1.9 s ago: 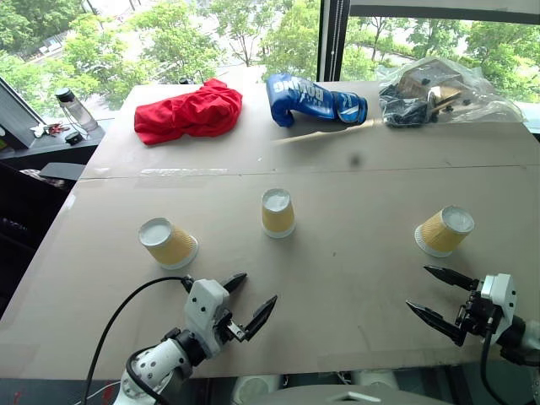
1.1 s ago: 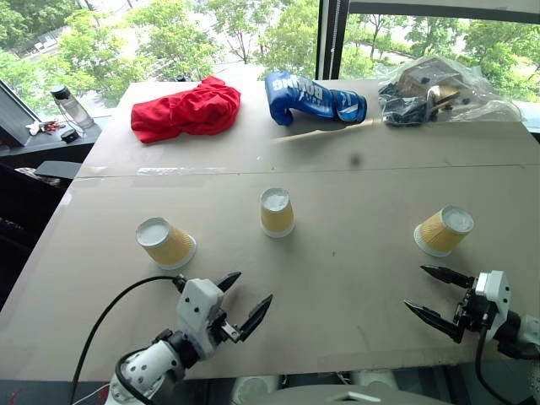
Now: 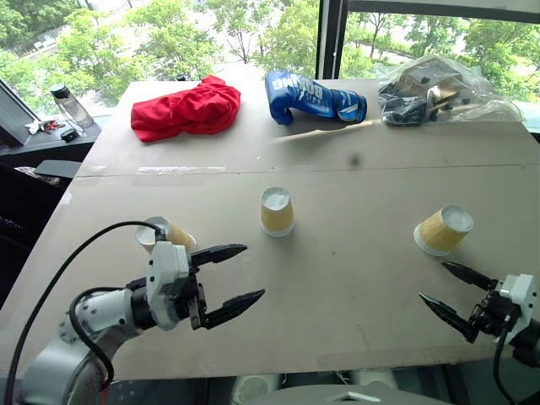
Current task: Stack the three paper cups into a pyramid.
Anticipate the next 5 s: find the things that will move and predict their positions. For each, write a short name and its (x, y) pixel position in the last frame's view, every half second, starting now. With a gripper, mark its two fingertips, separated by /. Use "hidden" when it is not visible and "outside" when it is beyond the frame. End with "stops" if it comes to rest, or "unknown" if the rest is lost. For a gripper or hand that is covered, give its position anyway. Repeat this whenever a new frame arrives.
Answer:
yellow paper cup: (443, 231) (439, 219) (440, 217) (440, 217) (440, 214) (393, 211) (336, 199) (349, 204) (351, 206) (353, 208) (356, 208)
left gripper: (247, 246)/(265, 290) (260, 229)/(272, 279) (262, 224)/(275, 275) (269, 210)/(283, 262) (272, 206)/(287, 258) (266, 212)/(284, 261) (247, 214)/(268, 256) (239, 215)/(263, 253) (244, 207)/(271, 238) (249, 199)/(280, 223) (257, 193)/(289, 210)
right gripper: (441, 262)/(419, 294) (463, 217)/(430, 241) (470, 222)/(438, 240) (469, 201)/(436, 216) (464, 200)/(434, 207) (415, 195)/(386, 208) (353, 180)/(328, 197) (367, 187)/(345, 205) (392, 200)/(373, 227) (416, 212)/(400, 248) (437, 230)/(426, 277)

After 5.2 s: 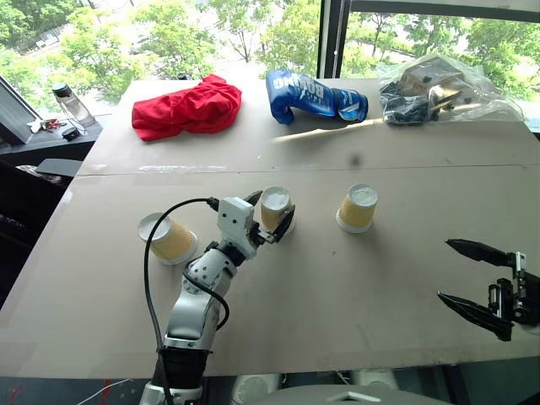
yellow paper cup: (358, 208) (359, 209) (360, 209) (362, 209) (367, 211) stops
yellow paper cup: (278, 212) (292, 210) (310, 207) (324, 207) (330, 210) stops
yellow paper cup: (168, 239) (170, 235) (171, 233) (172, 232) (172, 232) (172, 232) (172, 232) (173, 232) (175, 230) (172, 230) (184, 220)
left gripper: (262, 190)/(294, 204) (282, 186)/(311, 202) (302, 184)/(329, 200) (318, 184)/(343, 200) (326, 186)/(350, 205) (333, 185)/(358, 212) (325, 171)/(354, 203) (262, 159)/(304, 188) (144, 223)/(199, 221) (121, 223)/(174, 217) (144, 208)/(191, 206)
right gripper: (445, 240)/(436, 293) (445, 236)/(435, 287) (442, 230)/(432, 279) (440, 226)/(428, 274) (437, 227)/(426, 276) (437, 226)/(423, 273) (438, 223)/(424, 268) (433, 215)/(423, 260) (408, 210)/(409, 261) (405, 214)/(408, 266) (404, 214)/(405, 268)

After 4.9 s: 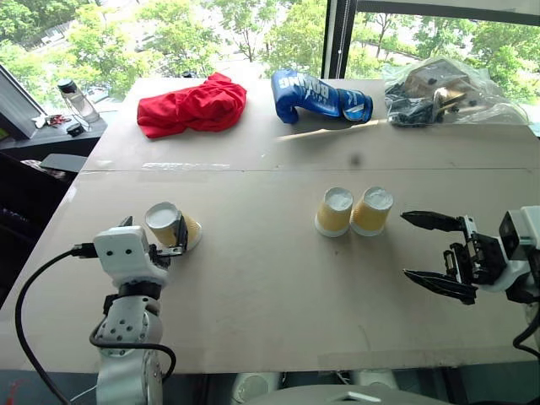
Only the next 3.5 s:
yellow paper cup: (174, 227) (223, 194) (272, 161) (321, 157) (348, 171) (360, 178) stops
left gripper: (132, 216)/(181, 212) (193, 175)/(231, 181) (254, 134)/(282, 150) (313, 127)/(333, 147) (349, 140)/(363, 164) (365, 146)/(376, 175) (371, 144)/(381, 184) (373, 140)/(384, 180)
right gripper: (400, 214)/(402, 270) (418, 213)/(413, 261) (437, 212)/(424, 252) (449, 212)/(429, 246) stops

